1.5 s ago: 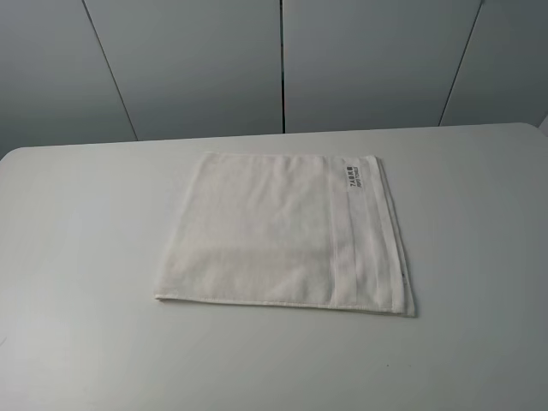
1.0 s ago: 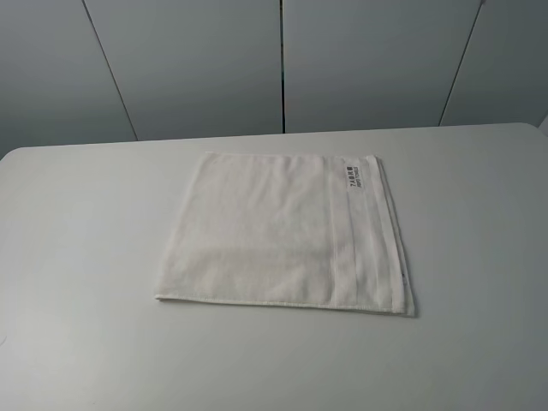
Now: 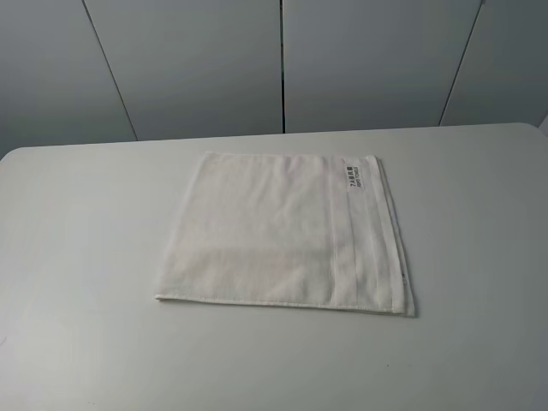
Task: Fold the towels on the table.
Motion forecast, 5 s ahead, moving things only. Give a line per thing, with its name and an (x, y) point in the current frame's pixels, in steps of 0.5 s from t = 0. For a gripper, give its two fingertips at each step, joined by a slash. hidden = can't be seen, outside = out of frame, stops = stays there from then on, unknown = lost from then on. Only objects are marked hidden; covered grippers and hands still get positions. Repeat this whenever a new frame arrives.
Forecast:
left gripper: outside outside outside outside outside outside outside (74, 251)/(78, 244) (91, 336)/(119, 326) (122, 327)/(145, 317) (131, 329)/(152, 320)
right gripper: outside outside outside outside outside outside outside (463, 253)/(457, 243) (441, 255)/(434, 246) (435, 252)/(429, 244) (434, 250)/(427, 241)

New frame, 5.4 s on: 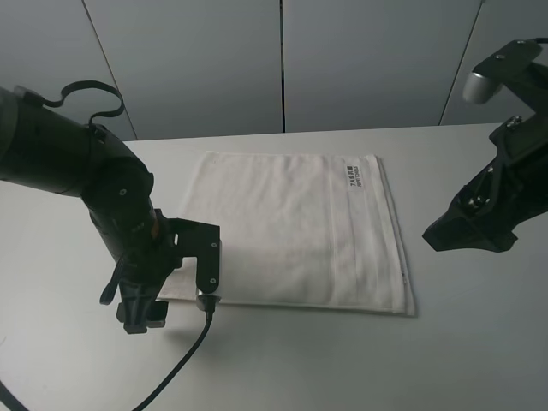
right gripper: (432, 247)/(426, 239) (432, 248)/(425, 240) (415, 271)/(422, 223) (401, 307)/(400, 248) (462, 337)/(418, 336) (460, 345)/(421, 343) (449, 355)/(413, 352) (442, 353)/(412, 349) (439, 351)/(408, 342) (433, 344)/(401, 322) (428, 337)/(394, 301)

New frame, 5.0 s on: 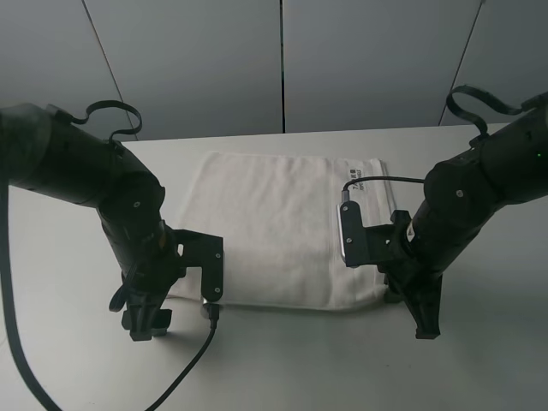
white towel: (285, 235) (285, 236) (286, 237) (288, 239) (292, 242) (297, 236) (302, 224) (306, 209) (308, 204) (307, 207) (307, 210)
left gripper: (141, 340)/(159, 335) (148, 336)/(160, 330) (155, 331)/(161, 326) (159, 323)/(161, 318) (159, 311)/(162, 305) (172, 278)/(174, 273) (182, 238)/(184, 232) (189, 200)/(190, 195) (194, 178)/(193, 171) (198, 172)/(195, 161) (202, 167)/(196, 151)
right gripper: (427, 336)/(393, 300) (420, 337)/(391, 303) (413, 339)/(388, 306) (411, 339)/(389, 310) (415, 340)/(393, 316) (394, 297)/(386, 284) (382, 243)/(379, 237) (380, 216)/(378, 209) (381, 200)/(376, 191) (383, 196)/(375, 185) (386, 193)/(374, 179)

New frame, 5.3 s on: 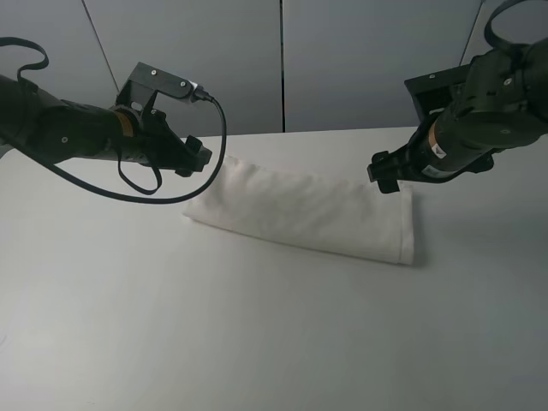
left gripper: (204, 164)/(197, 146) (203, 169)/(185, 156) (202, 175)/(173, 166) (201, 181)/(161, 177) (204, 189)/(166, 183) (205, 193)/(168, 187) (203, 193)/(167, 185) (204, 196)/(171, 190) stops
right gripper: (387, 191)/(373, 176) (386, 199)/(399, 188) (385, 207)/(425, 201) (384, 215)/(451, 214) (384, 216)/(452, 214) (381, 216)/(449, 215) (376, 219)/(444, 219) (377, 221)/(444, 221) (370, 212)/(436, 214) (374, 204)/(438, 212) (379, 204)/(440, 216)

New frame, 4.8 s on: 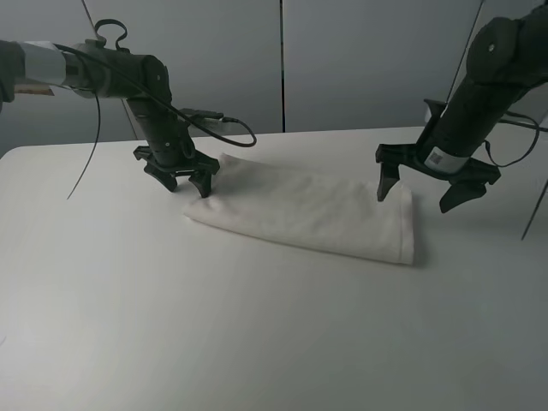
white towel: (307, 212) (307, 212) (307, 212) (306, 211) (303, 211) (301, 210) (299, 206) (287, 197) (270, 194) (260, 193) (254, 192)
right gripper: (380, 200)/(443, 212) (375, 213)/(435, 225) (368, 219)/(428, 230) (366, 222)/(418, 230) (373, 224)/(405, 224) (375, 224)/(396, 220) (370, 209)/(390, 205) (344, 170)/(365, 169) (300, 160)/(323, 161) (263, 156)/(285, 159) (233, 151)/(255, 156)

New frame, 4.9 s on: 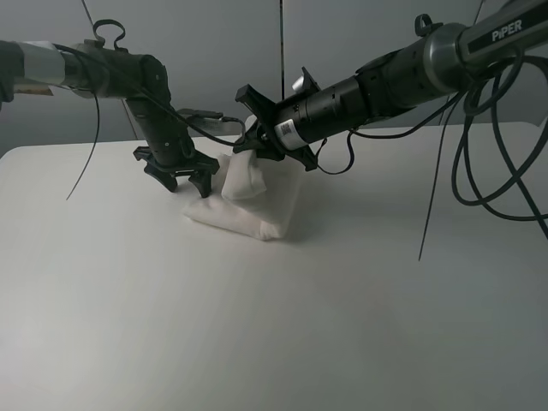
left gripper: (205, 197)/(173, 191) (208, 197)/(176, 192) (214, 189)/(181, 184) (217, 154)/(184, 154) (221, 120)/(187, 124) (212, 87)/(175, 89) (188, 37)/(146, 29) (120, 28)/(90, 19) (30, 37)/(22, 32) outside outside
right gripper: (235, 152)/(256, 157) (228, 147)/(249, 154) (226, 145)/(248, 154) (215, 143)/(245, 159) (203, 140)/(242, 164) (218, 122)/(264, 139) (257, 81)/(312, 80) (317, 61)/(377, 52) (386, 52)/(450, 40) outside outside

